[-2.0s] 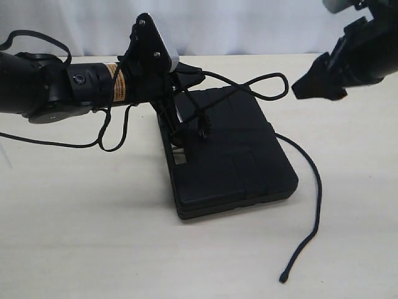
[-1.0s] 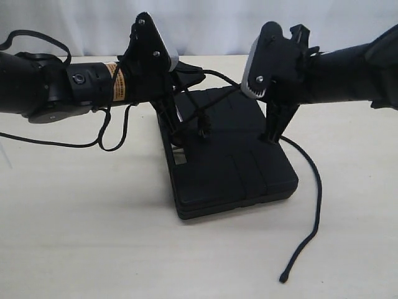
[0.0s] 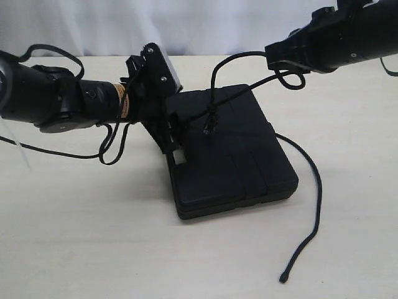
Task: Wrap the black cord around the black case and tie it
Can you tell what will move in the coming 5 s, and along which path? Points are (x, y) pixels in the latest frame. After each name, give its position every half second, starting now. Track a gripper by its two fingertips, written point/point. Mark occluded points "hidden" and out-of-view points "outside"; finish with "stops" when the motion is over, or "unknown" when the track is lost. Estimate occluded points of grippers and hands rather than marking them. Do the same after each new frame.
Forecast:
black cord: (261, 137) (261, 138) (261, 146) (261, 150) (264, 155) (259, 143) (258, 142) (258, 132) (258, 123) (254, 130) (249, 131)
robot's left gripper: (182, 92)/(194, 120) (205, 103)/(218, 128) (207, 119)/(207, 121) (200, 123)/(201, 124) (214, 131)/(215, 133) (200, 116)/(201, 118) (200, 116)/(201, 118) (202, 116)/(202, 117) (194, 127)/(194, 129) (209, 132)/(209, 134) (203, 132)/(203, 134)
robot's right gripper: (269, 63)/(271, 63) (265, 66)/(267, 67) (254, 56)/(282, 67) (328, 111)/(362, 106) (332, 207)/(328, 174) (328, 233)/(308, 199) (318, 242)/(305, 226) (312, 201)/(310, 198) (331, 128)/(332, 125) (288, 127)/(288, 124) (283, 135)/(283, 132)

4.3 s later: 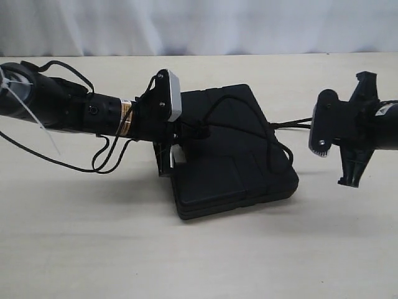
black cord: (256, 129) (251, 131) (246, 133) (241, 134) (236, 133) (231, 124) stops
robot's left gripper: (208, 134)/(208, 136) (206, 132)/(206, 134) (201, 132)/(201, 134) (202, 126)/(204, 137) (183, 104)/(199, 136) (174, 86)/(196, 116) (196, 96)/(210, 132) (172, 82)/(175, 121) (202, 99)/(199, 143) (205, 107)/(208, 122) (202, 105)/(206, 120)
robot's right gripper: (323, 133)/(323, 130) (285, 115)/(286, 112) (272, 140)/(272, 137) (260, 145)/(260, 141) (258, 132)/(259, 129) (249, 122)/(250, 119) stops

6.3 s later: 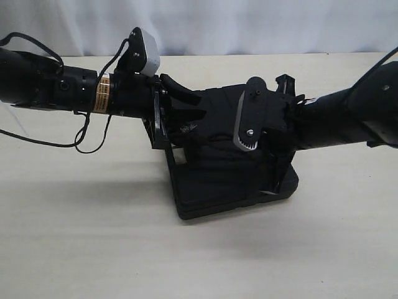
black cord: (229, 140) (227, 149) (225, 158) (225, 162) (225, 163) (223, 161) stops
robot's left gripper: (200, 102)/(205, 116) (190, 103)/(196, 116) (182, 127)/(184, 143) (189, 135)/(185, 152) (218, 125)/(216, 144) (167, 95)/(169, 113) (157, 144)/(158, 146) (206, 178)/(206, 181) (183, 151)/(188, 174) (183, 173)/(186, 196) (193, 176)/(197, 198)
robot's right gripper: (240, 142)/(241, 139) (238, 155)/(239, 152) (242, 163)/(242, 160) (244, 172)/(243, 169) (242, 181)/(241, 178) (233, 183)/(233, 180) (233, 177)/(233, 174) stops

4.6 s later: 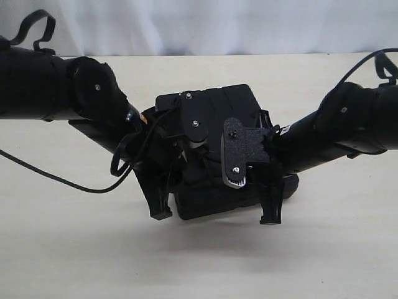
black plastic case: (224, 151) (224, 151) (224, 151) (224, 151) (220, 152) (214, 153) (212, 154) stops
black cord: (223, 159) (223, 159) (223, 156) (223, 138) (220, 105) (217, 92) (215, 93) (214, 93) (214, 93) (217, 92) (227, 91)
robot's left gripper: (187, 170)/(190, 193) (193, 175)/(198, 196) (196, 184)/(196, 184) (180, 144)/(181, 145) (173, 36)/(173, 36) outside outside outside outside outside outside/(183, 3)
robot's right gripper: (233, 179)/(233, 176) (233, 179)/(233, 176) (231, 186)/(234, 155) (242, 135)/(256, 102) (261, 108)/(282, 79) (262, 87)/(286, 58) (231, 62)/(251, 51) (204, 72)/(216, 53) (204, 53)/(215, 31) (198, 40)/(199, 38) (247, 6)/(250, 4)

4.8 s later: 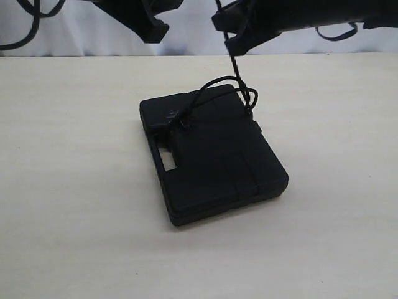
black plastic case: (211, 154) (211, 154) (222, 158) (231, 162) (215, 168) (159, 125) (158, 134) (159, 138) (162, 141) (166, 144) (167, 145)
black cord: (223, 91) (234, 92) (250, 96) (265, 100) (269, 105) (231, 91) (232, 103) (234, 113) (238, 121) (242, 129) (244, 132)
robot's left gripper: outside (166, 29)/(185, 62) (150, 120)/(171, 139) (160, 154)/(186, 163) (167, 148)/(175, 149) (106, 126)/(115, 125) (107, 133)/(116, 132) (107, 134)/(116, 132) (99, 121)/(118, 117) (74, 66)/(96, 67) (1, 76)/(1, 76)
robot's right gripper: (217, 21)/(219, 19) outside outside outside outside outside outside (390, 99)/(393, 100) outside outside (397, 110)/outside

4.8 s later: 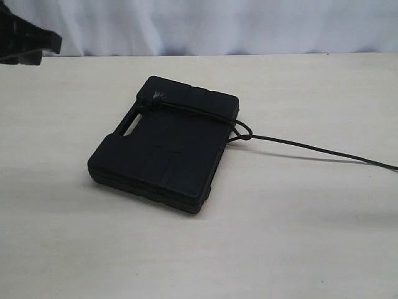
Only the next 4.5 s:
robot's left gripper: (36, 59)/(37, 59) outside outside outside outside outside outside outside outside outside

